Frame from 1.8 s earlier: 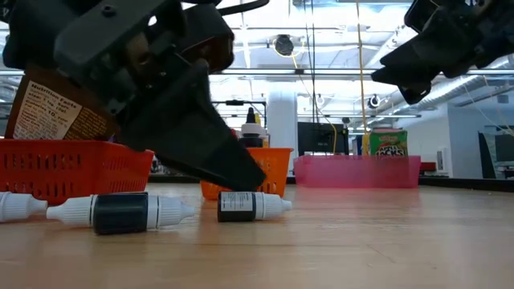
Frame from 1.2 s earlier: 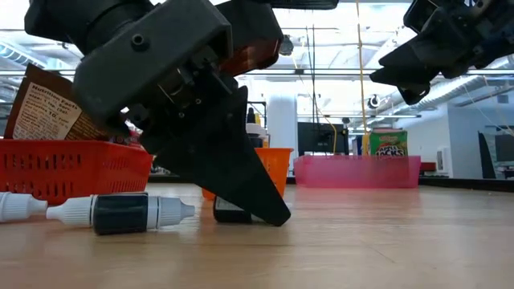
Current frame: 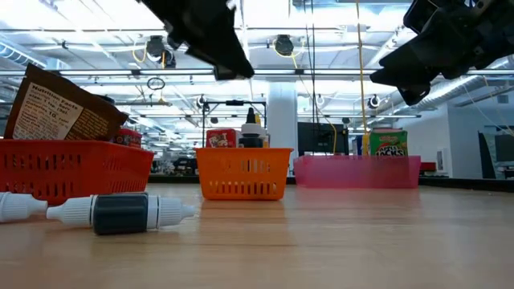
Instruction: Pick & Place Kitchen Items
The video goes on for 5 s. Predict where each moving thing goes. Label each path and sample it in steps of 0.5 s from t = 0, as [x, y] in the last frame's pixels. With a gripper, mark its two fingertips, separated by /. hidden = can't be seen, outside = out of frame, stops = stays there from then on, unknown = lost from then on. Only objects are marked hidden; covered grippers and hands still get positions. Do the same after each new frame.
black dropper bottle with white label: [233, 71] [233, 88] [233, 105] hidden hidden hidden hidden hidden hidden hidden hidden
dark dropper bottle with white cap: [100, 210] [100, 210] [100, 210] [100, 210] [100, 210] [100, 210] [102, 210] [112, 209] [129, 206] [168, 180] [212, 110]
brown snack pouch: [63, 119] [63, 119] [63, 119] [63, 119] [63, 119] [62, 119] [62, 123] [71, 135] [72, 136] [70, 134] [68, 131]
robot's left gripper: [248, 76]/[252, 76] [241, 105]/[247, 105] [240, 109]/[248, 109] [240, 110]/[251, 110] [225, 96]/[230, 89] [164, 89]/[157, 72] [122, 156]/[105, 150] [105, 216]/[88, 225] [117, 214]/[112, 218] [156, 199]/[156, 201] [200, 102]/[201, 99]

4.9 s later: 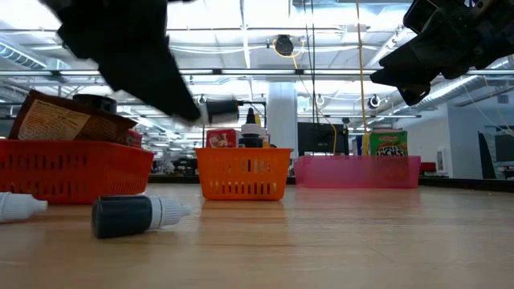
dark dropper bottle with white cap: [210, 112] [222, 101] hidden hidden hidden hidden hidden hidden hidden hidden hidden
dark dropper bottle with purple label: [138, 215] [138, 215] [138, 215] [138, 215] [138, 215] [137, 215] [134, 216] [132, 217] [124, 219] [123, 220] [110, 222]
robot's left gripper: [197, 122]/[198, 120] [214, 85]/[216, 84] [223, 112]/[226, 111] [222, 112]/[228, 111] [211, 79]/[213, 64] [201, 49]/[203, 15] [188, 171]/[195, 159] [164, 196]/[172, 190] [174, 188]/[184, 176] [153, 198]/[162, 188] [162, 178]/[138, 183]

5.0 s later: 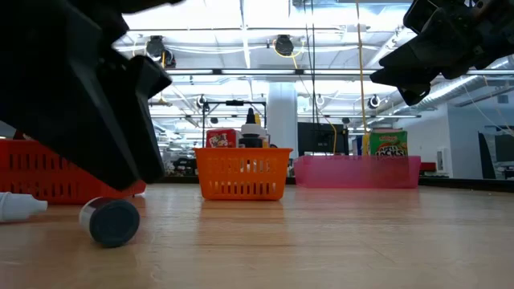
dark dropper bottle with purple label: [110, 222] [125, 220] [119, 221] [115, 217] [137, 214] [222, 119] [235, 136] [235, 143] [232, 147] [229, 152] [228, 153]
dark squeeze bottle with black nozzle: [251, 153] [251, 153] [251, 153] [251, 153] [251, 153] [251, 153] [246, 155] [243, 158] [242, 162] [240, 166] [239, 167]
robot's left gripper: [162, 178]/[138, 183] [137, 168]/[86, 175] [150, 175]/[103, 186] [128, 209]/[78, 225] [123, 225]/[114, 229] [217, 127]/[214, 130] [237, 128]/[238, 130] [241, 138]/[243, 141] [241, 138]/[243, 141] [237, 136]/[240, 143] [152, 128]/[132, 126]

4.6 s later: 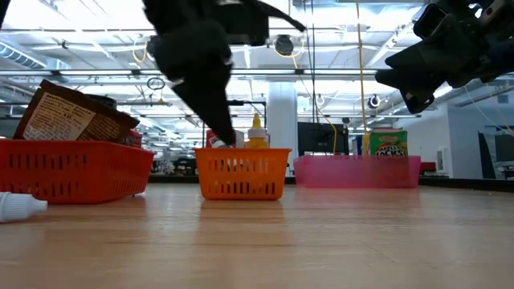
dropper bottle with yellow label: [8, 207] [8, 207] [8, 207] [7, 206] [14, 194] [34, 166] [94, 108] [189, 60] [224, 83] hidden hidden
robot's left gripper: [231, 138]/[232, 143] [123, 123]/[91, 118] [40, 140]/[11, 140] [12, 192]/outside [1, 236]/outside [32, 209]/[25, 212] [116, 122]/[112, 120] [216, 60]/[217, 57] [235, 105]/[238, 107] [239, 145]/[242, 147] [241, 159]/[246, 163]

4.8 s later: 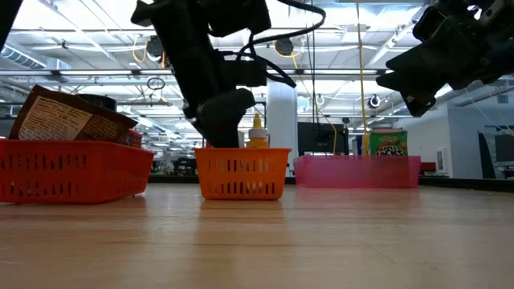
red Froot Loops cereal box: [223, 154] [223, 154] [223, 154] [223, 154] [223, 154] [224, 154] [225, 155] [236, 136] [267, 93] [273, 80] [274, 78]
robot's left gripper: [233, 161]/[237, 165] [241, 142]/[247, 147] [233, 80]/[240, 83] [220, 107]/[222, 113] [221, 121]/[222, 127] [221, 136]/[220, 144] [220, 140]/[220, 140] [234, 117]/[234, 117] [262, 65]/[262, 65] [267, 50]/[267, 50] [266, 50]/[266, 50]
robot's right gripper: [386, 74]/[378, 88] [386, 74]/[378, 88] [385, 75]/[377, 88] [364, 82]/[360, 92] [351, 91]/[349, 99] [350, 91]/[349, 99] [350, 90]/[348, 98] [339, 68]/[337, 77] [314, 80]/[315, 87] [296, 77]/[298, 87] [296, 71]/[300, 82]

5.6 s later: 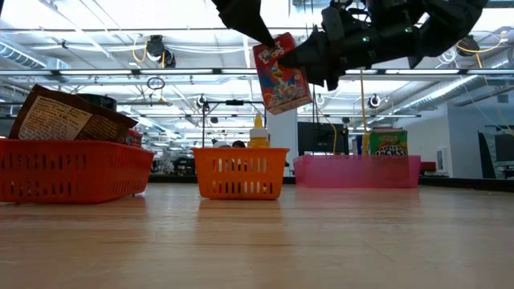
red Froot Loops cereal box: [282, 74] [291, 79] [300, 84] [310, 95] [314, 122] [315, 137] [316, 145] [317, 153] [314, 158] stops
robot's left gripper: [273, 44]/[273, 44] [270, 49]/[270, 49] [242, 45]/[243, 47] [233, 43]/[234, 43] [239, 26]/[240, 26] [239, 26]/[240, 25] [242, 24]/[243, 23] [242, 24]/[243, 23] [242, 24]/[243, 23] [242, 24]/[243, 24] [242, 38]/[244, 37]
robot's right gripper: [280, 69]/[285, 80] [283, 74]/[285, 79] [297, 73]/[299, 77] [308, 93]/[313, 95] [308, 122]/[314, 123] [310, 134]/[316, 135] [309, 131]/[317, 133] [307, 132]/[319, 134] [305, 131]/[318, 133] [294, 109]/[304, 114] [279, 101]/[285, 107]

